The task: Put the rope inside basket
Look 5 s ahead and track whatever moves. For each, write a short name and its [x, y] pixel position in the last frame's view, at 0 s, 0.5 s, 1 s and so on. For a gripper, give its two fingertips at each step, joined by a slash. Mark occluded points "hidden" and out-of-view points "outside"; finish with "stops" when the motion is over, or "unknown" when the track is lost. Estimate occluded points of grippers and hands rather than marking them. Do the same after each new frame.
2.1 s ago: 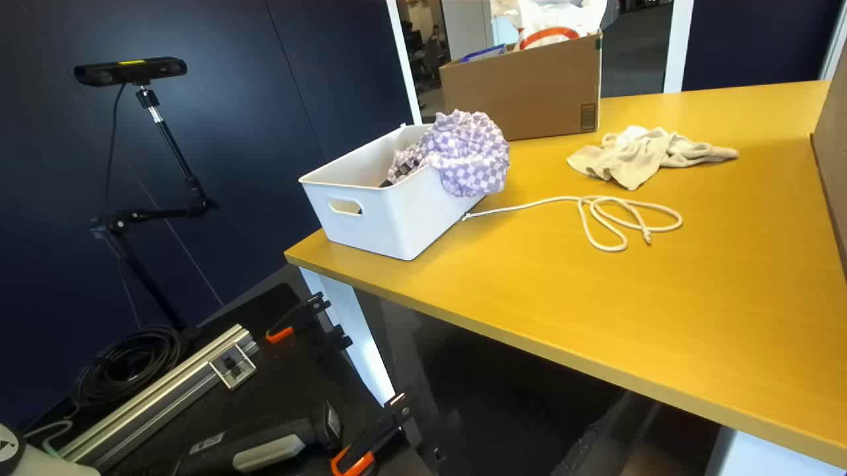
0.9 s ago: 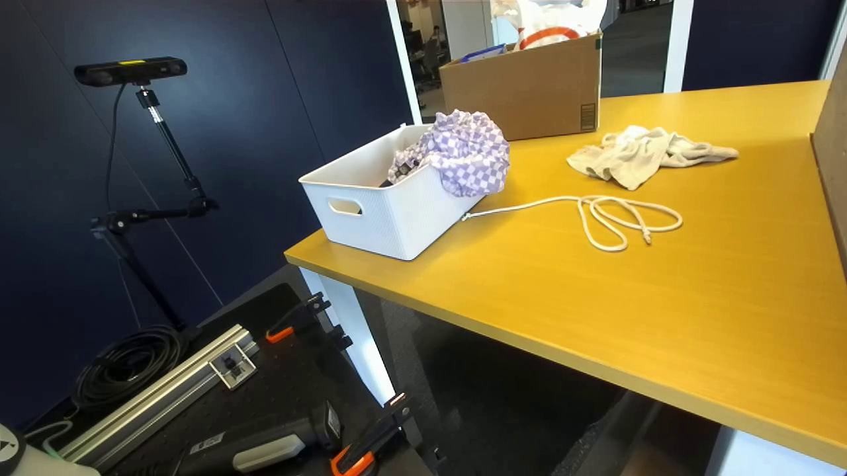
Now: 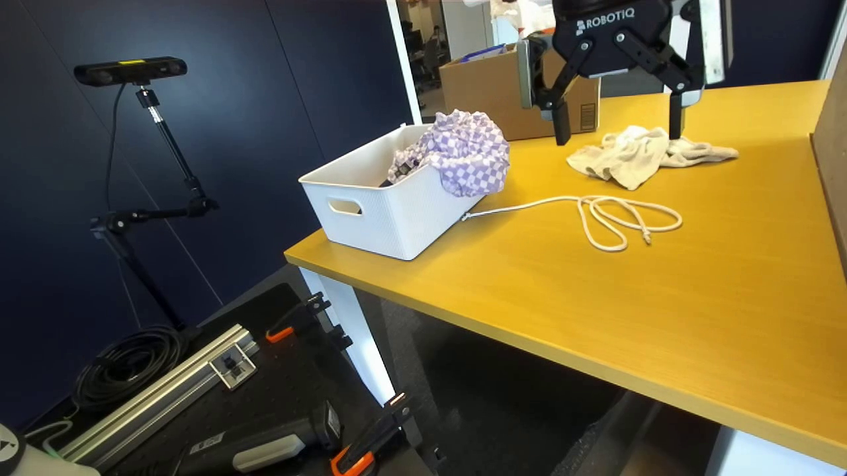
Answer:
white rope: [602, 216] [602, 216] [602, 216] [602, 216] [602, 216] [602, 216] [602, 216] [605, 216] [609, 217] [623, 204] [633, 143]
gripper: [675, 138]/[570, 145] [646, 176]/[568, 178] [623, 215]/[558, 215] [610, 235]/[550, 236] [634, 236]/[574, 240] [632, 233]/[575, 238] [630, 236]/[580, 240] [615, 239]/[597, 240] [626, 242]/[622, 243] [676, 165]/[671, 166] [692, 11]/[684, 13]

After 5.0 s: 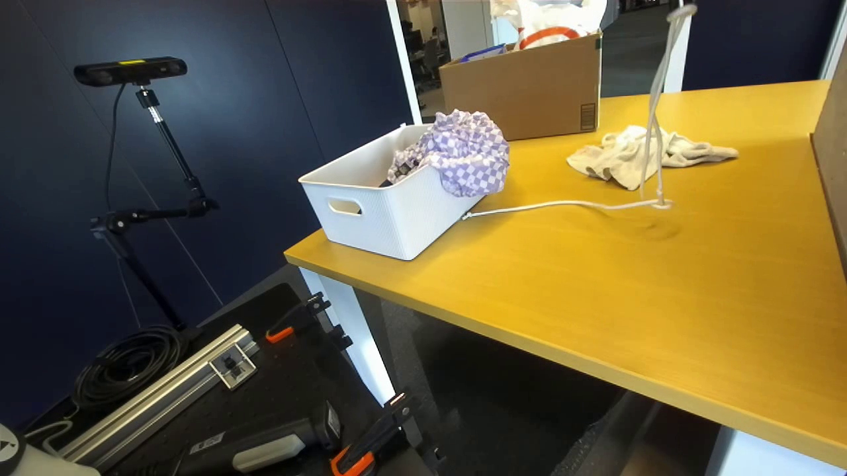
white rope: [633, 143] [584, 111] [547, 126] [511, 144] [506, 233] [515, 291] [520, 288] [514, 264] [512, 270] [504, 269] [503, 269]
gripper: [692, 11]/[684, 13] outside outside outside [475, 58]/[468, 59] [522, 197]/[517, 197] [525, 167]/[521, 167] [538, 148]/[534, 149] [518, 169]/[515, 170] [510, 168]/[494, 170] [534, 152]/[488, 156]

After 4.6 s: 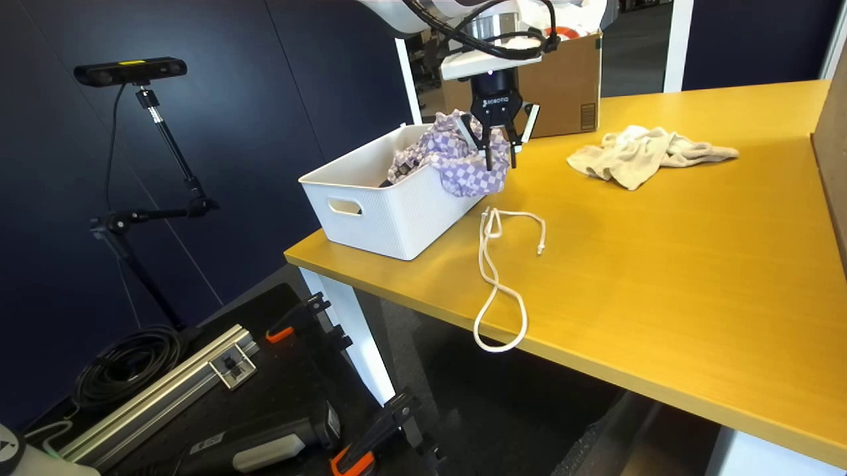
gripper: [514, 167]/[492, 169] [539, 150]/[487, 154] [542, 151]/[485, 155] [537, 175]/[483, 180] [548, 225]/[499, 231] [562, 222]/[515, 231] [553, 218]/[508, 223] [544, 214]/[501, 218] [562, 222]/[516, 224] [567, 203]/[520, 208] [565, 224]/[518, 224]

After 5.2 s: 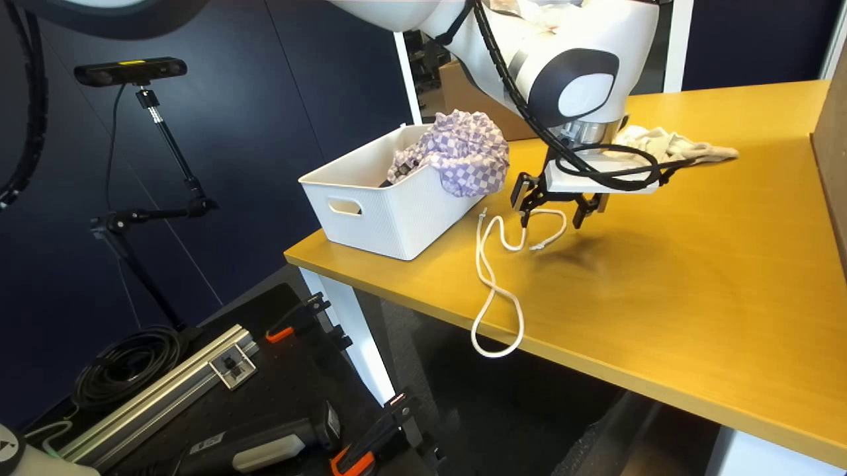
gripper: [573, 227]/[525, 226] [574, 234]/[526, 231] [560, 227]/[515, 225] [540, 223]/[498, 221] [533, 220]/[492, 218] [527, 215]/[486, 213] [512, 220]/[471, 218] [502, 221]/[461, 224] [512, 236]/[469, 245] [525, 228]/[481, 244] [534, 233]/[489, 250]

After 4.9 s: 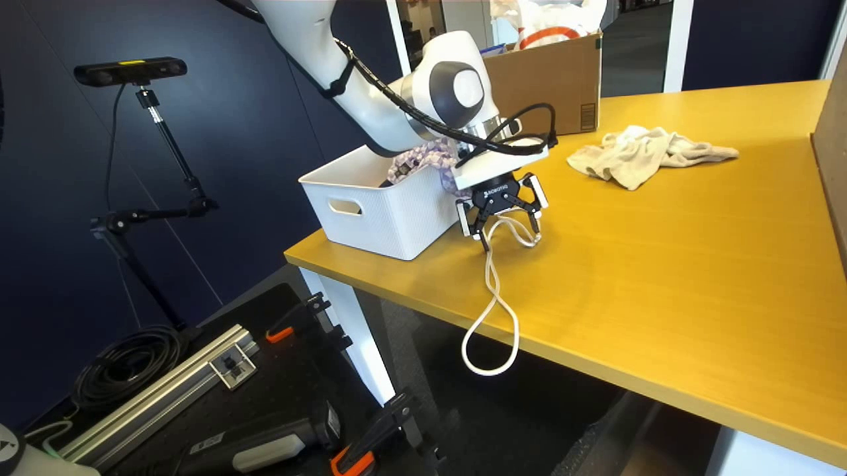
white rope: [502, 280] [502, 284] [500, 286] [509, 266] [517, 249] [516, 255] [515, 262] stops
gripper: [534, 231]/[488, 248] [533, 249]/[488, 266] [529, 257]/[506, 266] [535, 230]/[534, 231] [547, 202]/[547, 202] [541, 216]/[541, 216] [550, 236]/[537, 241] [566, 223]/[527, 238] [561, 201]/[515, 217] [561, 219]/[515, 231] [560, 231]/[517, 242]

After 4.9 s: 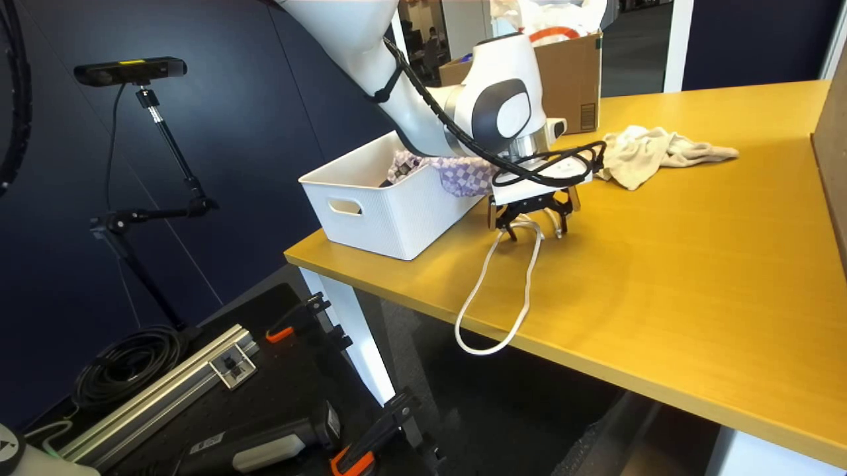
white rope: [513, 267] [513, 267] [516, 264] [522, 248] [526, 158] [513, 63] [447, 36] [410, 73] [410, 107] [410, 142] [410, 163]
gripper: [561, 230]/[515, 241] [558, 233]/[533, 240] [549, 235]/[547, 235] [555, 218]/[553, 219] [572, 128]/[569, 129] [510, 5]/[508, 7] outside [407, 34]/[406, 35] [392, 123]/[390, 123] [393, 131]/[376, 136] [405, 82]/[365, 96]

